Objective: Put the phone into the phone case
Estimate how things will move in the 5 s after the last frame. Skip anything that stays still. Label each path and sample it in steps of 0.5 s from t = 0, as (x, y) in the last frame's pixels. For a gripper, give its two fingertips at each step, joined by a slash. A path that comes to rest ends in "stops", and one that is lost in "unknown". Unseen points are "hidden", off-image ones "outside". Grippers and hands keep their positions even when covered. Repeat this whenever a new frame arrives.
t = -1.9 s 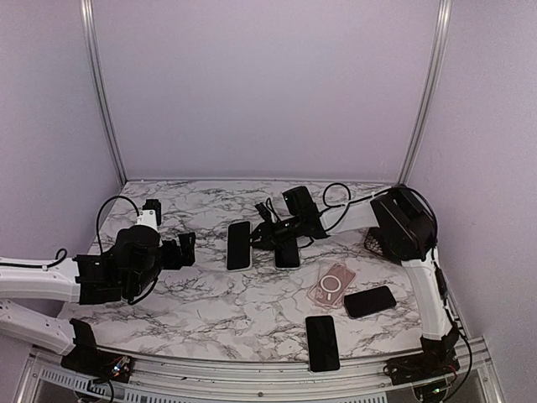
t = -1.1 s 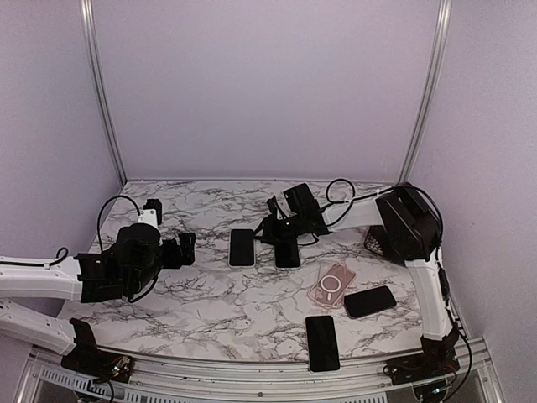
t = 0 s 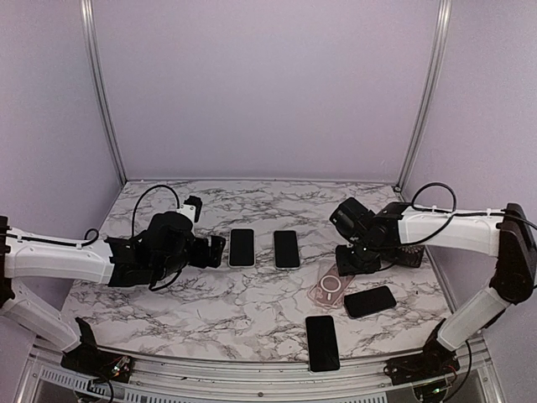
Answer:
clear case with white ring: (331, 285) (329, 283) (329, 269) (262, 312) (258, 317) (258, 317) (258, 317) (258, 317) (258, 317) (258, 317) hidden
black phone: (322, 343) (322, 343) (322, 343) (322, 343) (322, 343) (322, 343) (322, 343) (324, 343) (306, 334) (282, 308) (256, 303)
robot's left gripper: (190, 235)/(224, 241) (193, 238)/(227, 245) (193, 238)/(226, 245) (180, 247)/(213, 252) (179, 247)/(212, 251) (185, 248)/(217, 253) (191, 249)/(223, 254) (193, 249)/(225, 254) (194, 250)/(225, 256) (190, 264)/(221, 269) (184, 281)/(214, 287)
robot's right gripper: (339, 270)/(355, 269) (338, 279)/(343, 279) (340, 263)/(340, 263) (274, 297)/(274, 297) (259, 307)/(283, 302) (295, 328)/(335, 322) (305, 354)/(340, 348) (309, 351)/(339, 346) (305, 348)/(331, 341) (270, 312)/(298, 306) (244, 309)/(273, 303)

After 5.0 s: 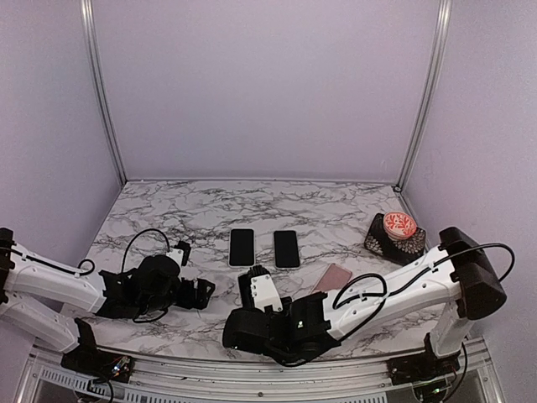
black phone: (256, 302) (254, 311) (259, 310) (258, 311) (258, 313) (261, 314) (263, 316) (263, 317) (262, 318) (262, 318) (267, 316)
robot's left gripper: (184, 281)/(214, 287) (183, 280)/(213, 285) (182, 279)/(212, 285) (182, 279)/(212, 285) (182, 276)/(213, 283) (182, 275)/(213, 282) (182, 274)/(213, 281) (181, 268)/(212, 275) (181, 268)/(212, 275) (181, 268)/(212, 275) (196, 271)/(225, 276)
robot's right gripper: (244, 309)/(273, 303) (243, 319)/(271, 311) (247, 317)/(275, 313) (246, 319)/(273, 314) (248, 320)/(275, 316) (251, 321)/(279, 317) (252, 320)/(290, 313) (249, 328)/(286, 319) (247, 329)/(279, 321) (248, 328)/(276, 319) (254, 324)/(282, 317)

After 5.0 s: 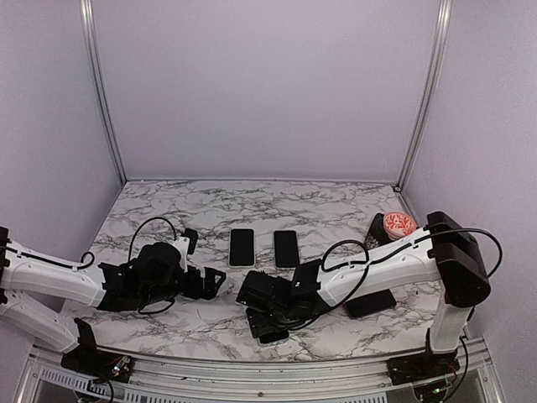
clear case with white ring: (267, 317) (262, 305) (256, 298) (253, 293) (256, 286) (256, 258) (238, 247) (238, 238) (251, 232) (257, 230) (265, 222)
black phone: (267, 317) (262, 305) (256, 298) (253, 293) (256, 287) (256, 259) (238, 248) (238, 238) (251, 233) (257, 231) (265, 224)
robot's left gripper: (196, 271)/(225, 276) (223, 285)/(246, 280) (240, 292)/(251, 283) (251, 283)/(253, 281) (254, 278)/(255, 277) (256, 241)/(257, 242) (233, 233)/(233, 235) (229, 206)/(230, 208) (259, 214)/(260, 217) (258, 207)/(262, 220) (237, 228)/(245, 254)
robot's right gripper: (254, 324)/(282, 317) (248, 310)/(275, 304) (241, 303)/(268, 297) (242, 301)/(268, 294) (239, 296)/(274, 286) (253, 297)/(275, 269) (259, 304)/(263, 256) (269, 265)/(266, 226) (261, 265)/(258, 249) (261, 260)/(260, 257) (266, 252)/(265, 249)

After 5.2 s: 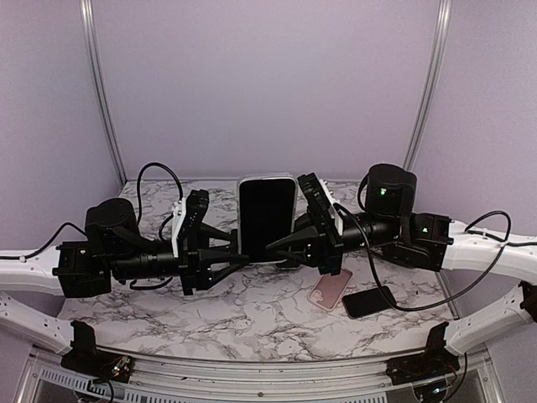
clear case with white ring: (267, 218) (265, 222) (263, 225) (262, 231) (264, 242) (258, 240) (253, 238) (248, 247) (240, 271) (236, 288) (238, 293)
black phone: (267, 220) (265, 223) (263, 226) (262, 232) (264, 243) (258, 241) (253, 239) (248, 247) (240, 271) (236, 288) (238, 293)
robot's left gripper: (245, 244)/(249, 260) (247, 248)/(250, 262) (253, 217)/(256, 232) (264, 227)/(265, 229) (265, 240)/(265, 243) (263, 241)/(264, 244) (256, 236)/(257, 238) (196, 197)/(229, 210) (157, 219)/(191, 217) stops
robot's right gripper: (266, 249)/(266, 246) (266, 248)/(266, 245) (263, 255)/(262, 252) (266, 265)/(261, 241) (284, 228)/(281, 210) (280, 230)/(276, 204) (267, 240)/(266, 239) (261, 233)/(261, 232) (245, 272)/(246, 272) (241, 286)/(242, 286) (247, 291)/(252, 293)

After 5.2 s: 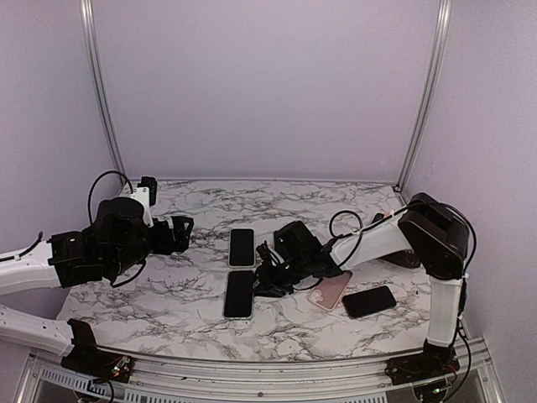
pink phone case: (331, 287) (331, 287) (331, 287) (331, 287) (329, 286) (318, 276) (298, 224) (296, 252) (297, 295) (296, 300) (295, 300)
robot's left gripper: (157, 222)/(192, 222) (159, 225)/(194, 226) (182, 229)/(216, 238) (182, 226)/(216, 238) (181, 228)/(215, 240) (178, 226)/(211, 237) (169, 227)/(204, 231) (161, 234)/(196, 228) (159, 242)/(194, 236) (161, 248)/(196, 244) (164, 244)/(199, 243)
robot's right gripper: (247, 290)/(254, 292) (278, 252)/(296, 249) (331, 274)/(347, 261) (317, 280)/(311, 261) (320, 282)/(317, 277) (310, 262)/(310, 262) (301, 175)/(301, 175) (317, 255)/(317, 255) (310, 297)/(310, 297) (291, 283)/(315, 282) (345, 248)/(378, 255)

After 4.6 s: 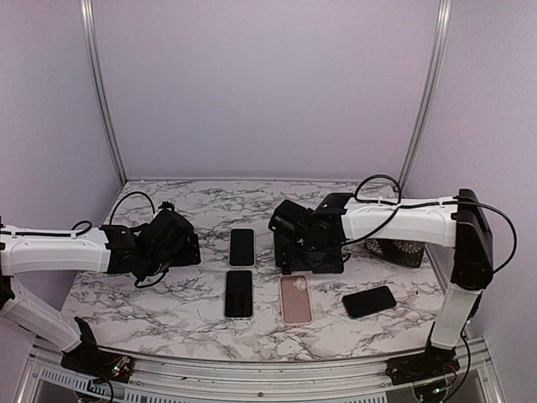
pink phone case: (295, 300) (295, 300) (295, 300) (295, 300) (295, 300) (295, 300) (295, 300) (295, 300) (290, 300) (284, 301) (279, 302)
black phone: (369, 301) (369, 301) (369, 301) (369, 301) (369, 301) (369, 301) (369, 301) (366, 296) (353, 296) (338, 297) (323, 298)
robot's left gripper: (161, 248)/(196, 245) (166, 242)/(201, 243) (170, 243)/(205, 244) (171, 244)/(206, 244) (172, 245)/(207, 246) (174, 247)/(208, 249) (175, 247)/(209, 250) (175, 248)/(209, 251) (175, 248)/(209, 251) (175, 248)/(209, 251) (178, 245)/(213, 248)
robot's right gripper: (292, 268)/(328, 268) (363, 238)/(393, 254) (379, 278)/(394, 309) (361, 277)/(378, 306) (355, 278)/(376, 304) (364, 285)/(385, 312) (357, 289)/(378, 315) (357, 288)/(377, 302) (306, 288)/(331, 285) (307, 309)/(339, 298) (304, 307)/(337, 300)

